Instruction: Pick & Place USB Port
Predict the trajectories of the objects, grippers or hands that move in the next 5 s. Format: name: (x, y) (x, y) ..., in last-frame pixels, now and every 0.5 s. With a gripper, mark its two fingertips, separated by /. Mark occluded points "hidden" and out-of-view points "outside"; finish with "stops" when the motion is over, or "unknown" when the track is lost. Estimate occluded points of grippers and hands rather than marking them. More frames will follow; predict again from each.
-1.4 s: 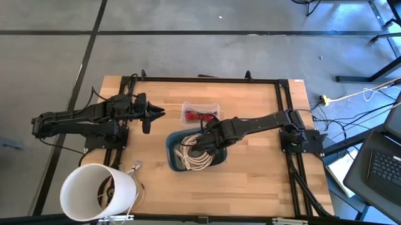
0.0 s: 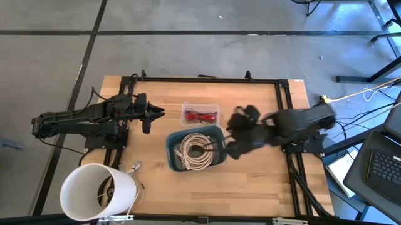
robot's right gripper: (226, 130)/(226, 130) (233, 134)/(233, 134) (221, 129)/(221, 129) (217, 133)/(217, 133) (229, 136)/(229, 136) (240, 128)/(240, 127) (246, 129)/(246, 129) (252, 135)/(252, 135) stops

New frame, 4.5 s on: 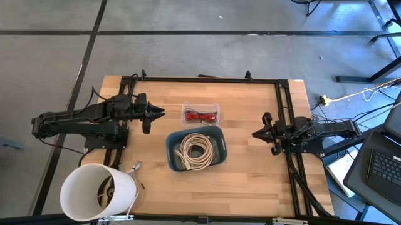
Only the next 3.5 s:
robot's left gripper: (164, 110)/(165, 113) (161, 108)/(162, 111) (155, 123)/(154, 127) (159, 129)/(158, 133) stops

